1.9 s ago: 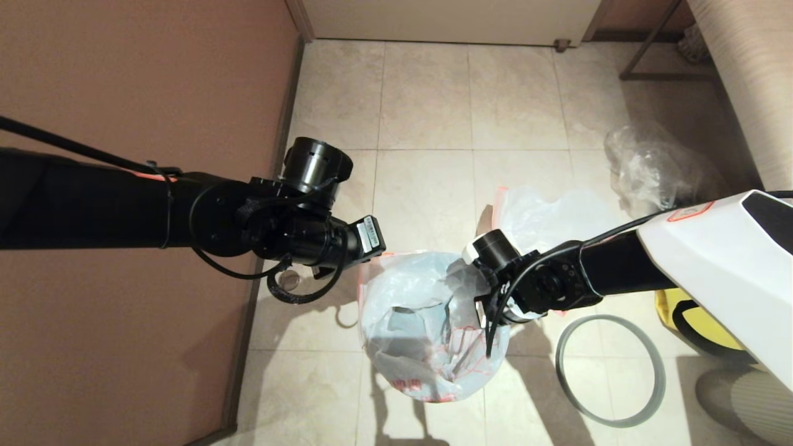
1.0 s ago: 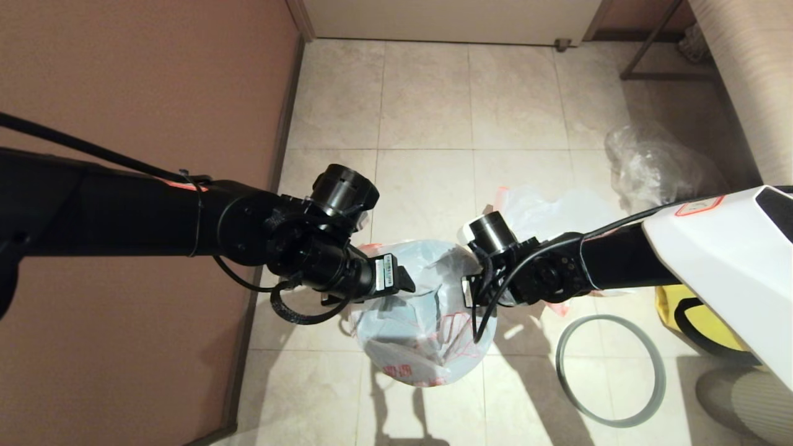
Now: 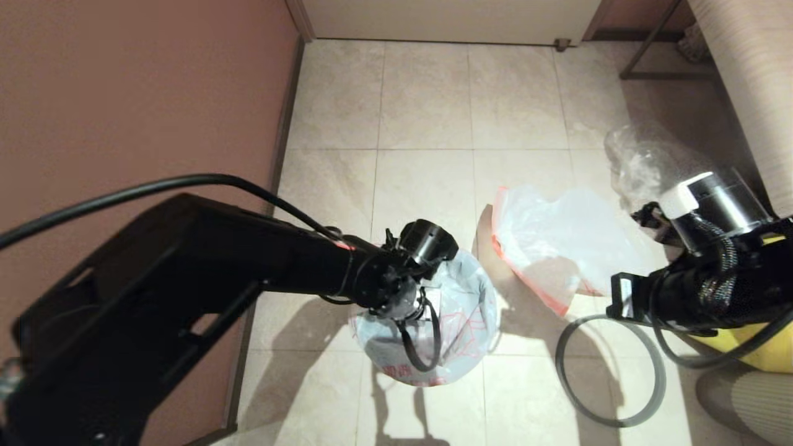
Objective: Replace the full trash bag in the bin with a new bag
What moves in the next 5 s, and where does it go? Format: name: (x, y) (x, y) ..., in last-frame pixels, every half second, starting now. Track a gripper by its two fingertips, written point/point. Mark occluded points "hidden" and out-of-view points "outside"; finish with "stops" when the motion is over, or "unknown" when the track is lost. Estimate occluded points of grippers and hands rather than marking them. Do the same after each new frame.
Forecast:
gray retaining ring: (611, 370) (611, 370) (611, 370) (611, 370) (611, 370) (611, 370) (611, 370) (611, 370) (606, 378) (582, 338) (551, 280)
white bag with red drawstring: (565, 247) (565, 247) (565, 247) (565, 247) (565, 247) (565, 247) (565, 247) (565, 247) (565, 247) (560, 237) (552, 223)
robot's left gripper: (409, 304)/(410, 304) (421, 300)/(421, 300) (423, 305)/(424, 305) (421, 284)/(422, 284) (356, 221)/(357, 221) (363, 208)/(364, 208) (395, 231)/(396, 231) (398, 236)/(399, 236) (391, 225)/(392, 225) (379, 206)/(381, 206) (358, 179)/(360, 179)
robot's right gripper: (610, 310)/(611, 310) (656, 308)/(657, 308) (687, 304)/(689, 304) (685, 319)/(687, 319) (647, 329)/(648, 329) (675, 340)/(676, 340) (667, 361)/(689, 354) (649, 363)/(675, 354) (651, 370)/(653, 369) (667, 349)/(669, 349) (718, 252)/(721, 252)

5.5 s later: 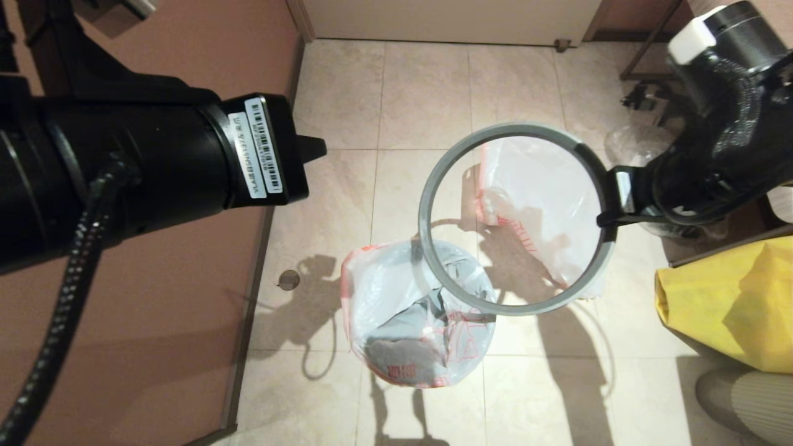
gray retaining ring: (518, 218) (467, 291) (441, 328) (427, 324) (415, 315) (405, 306) (423, 303) (425, 303) (421, 303) (418, 304) (417, 308)
robot's left gripper: (317, 145)/(318, 145) (323, 151)/(324, 151) (341, 170)/(342, 170) (341, 173)/(343, 173) (326, 163)/(328, 163) (324, 161)/(326, 161) (328, 164)/(329, 164) (329, 165)/(331, 165) (330, 165)/(332, 165) (330, 165)/(332, 165) (336, 170)/(338, 170)
robot's right gripper: (605, 219)/(608, 219) (546, 275)/(549, 275) (510, 307)/(513, 306) (498, 312)/(501, 311) (476, 295)/(479, 295) (473, 282)/(475, 281) (495, 276)/(498, 275) (493, 284)/(495, 283) (489, 286)/(492, 285) (486, 286)/(489, 286) (479, 288)/(482, 288)

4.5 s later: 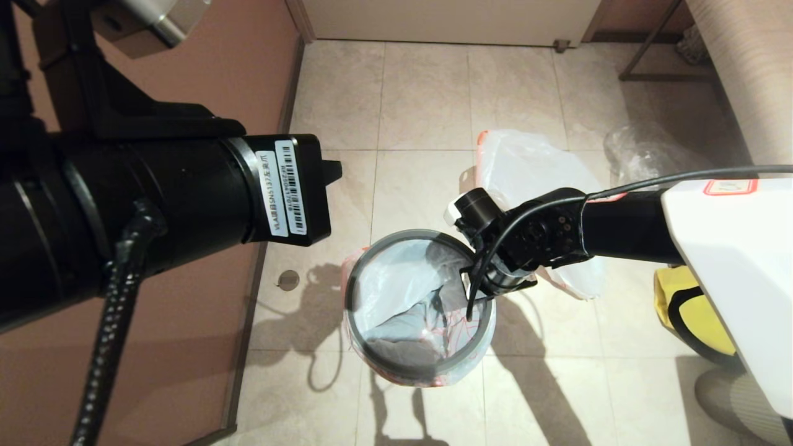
gray retaining ring: (418, 304) (417, 308) (418, 314) (423, 322) (426, 324) (424, 314) (425, 309) (431, 315) (426, 314) (421, 313) (418, 311)
robot's left gripper: (331, 165)/(333, 165) (336, 170)/(337, 170) (336, 170)/(338, 170) (331, 166)/(333, 167) (333, 169)/(335, 169) (339, 175)/(341, 175) (342, 178)/(344, 178) (348, 182)/(350, 183) stops
robot's right gripper: (486, 286)/(489, 285) (479, 289)/(481, 288) (488, 289)/(491, 288) (497, 299)/(499, 298) (493, 300)/(496, 299) (490, 290)/(493, 289) (486, 288)/(489, 287) (503, 295)/(506, 295) (494, 294)/(497, 293) (492, 289)/(494, 289) (488, 291)/(490, 290)

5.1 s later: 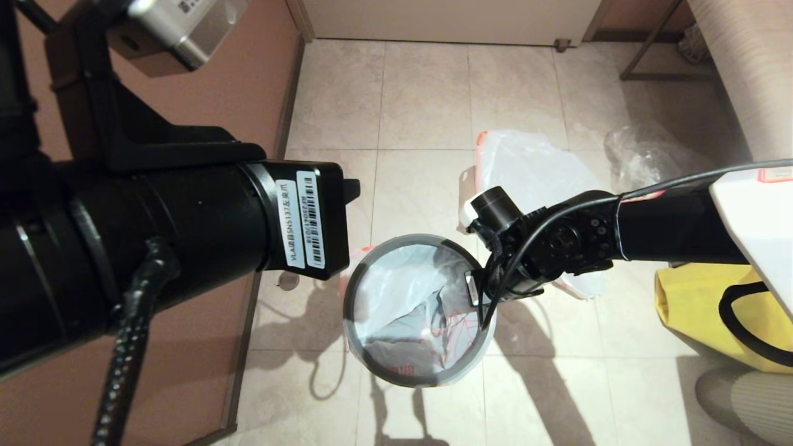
robot's left gripper: (349, 184)/(351, 184) (346, 180)/(348, 180) (344, 179)/(346, 179) (342, 177)/(344, 177) (338, 174)/(340, 174) (337, 172)/(339, 173) (350, 184)/(352, 185) (376, 214)/(378, 214) (391, 250)/(392, 251) (390, 280)/(391, 280) (378, 298)/(379, 298)
robot's right gripper: (486, 291)/(489, 291) (479, 287)/(482, 287) (489, 282)/(491, 282) (490, 288)/(492, 288) (488, 288)/(490, 287) (484, 287)/(486, 286) (475, 288)/(499, 283) (497, 291)/(535, 288) (503, 289)/(504, 290) (494, 291)/(495, 291) (479, 298)/(479, 299)

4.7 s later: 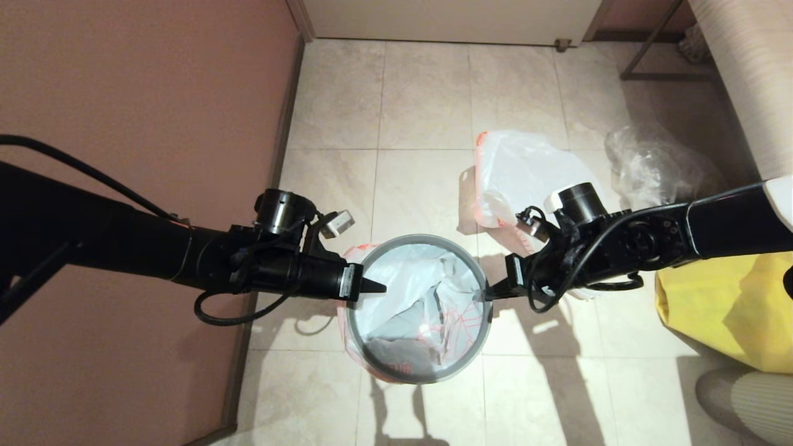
robot's left gripper: (382, 289)/(383, 290) (377, 304)/(378, 305) (380, 314)/(381, 314) (380, 315)/(380, 315) (387, 301)/(388, 301) (321, 294)/(322, 294) (5, 352)/(7, 352) outside outside outside outside
robot's right gripper: (488, 294)/(489, 294) (474, 304)/(474, 304) (470, 309)/(471, 309) (471, 311)/(472, 311) (478, 300)/(478, 300) (583, 319)/(584, 320) outside outside outside outside outside

